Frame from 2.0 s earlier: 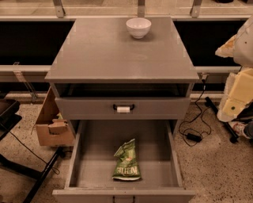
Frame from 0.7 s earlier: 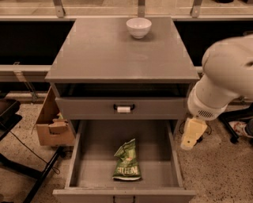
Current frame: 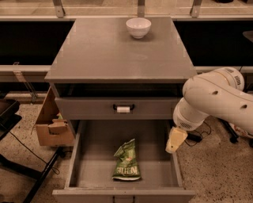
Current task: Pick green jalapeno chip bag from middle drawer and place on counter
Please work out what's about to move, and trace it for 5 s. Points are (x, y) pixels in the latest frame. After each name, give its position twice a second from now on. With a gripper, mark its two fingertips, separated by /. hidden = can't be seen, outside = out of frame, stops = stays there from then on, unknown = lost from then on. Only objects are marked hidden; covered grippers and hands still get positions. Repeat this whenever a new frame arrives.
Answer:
green jalapeno chip bag: (127, 162) (127, 162) (127, 162) (127, 162) (127, 162) (128, 166) (128, 169) (129, 170) (129, 170) (132, 168) (141, 163)
robot gripper: (170, 152)/(168, 147) (158, 158)/(157, 153) (139, 166)/(138, 161) (123, 167)/(123, 160) (115, 167)/(116, 156) (117, 167)/(118, 158) (120, 166)/(120, 159) (121, 166)/(121, 160) (122, 165)/(122, 161) (125, 163)/(125, 160) (134, 156)/(134, 153)

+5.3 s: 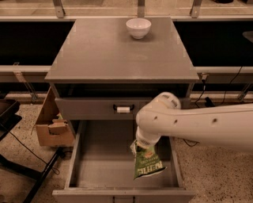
green jalapeno chip bag: (147, 159) (160, 133) (174, 109) (183, 83) (178, 54) (162, 44) (149, 43) (138, 47) (126, 51) stops
robot gripper: (140, 152)/(140, 149) (154, 125)/(154, 121) (167, 98)/(167, 95) (178, 69)/(178, 66) (178, 40)/(178, 37) (162, 32)/(162, 29) (148, 32)/(148, 29) (134, 36)/(134, 33) (121, 40)/(120, 37) (120, 40)/(120, 36) (117, 46)/(119, 36)

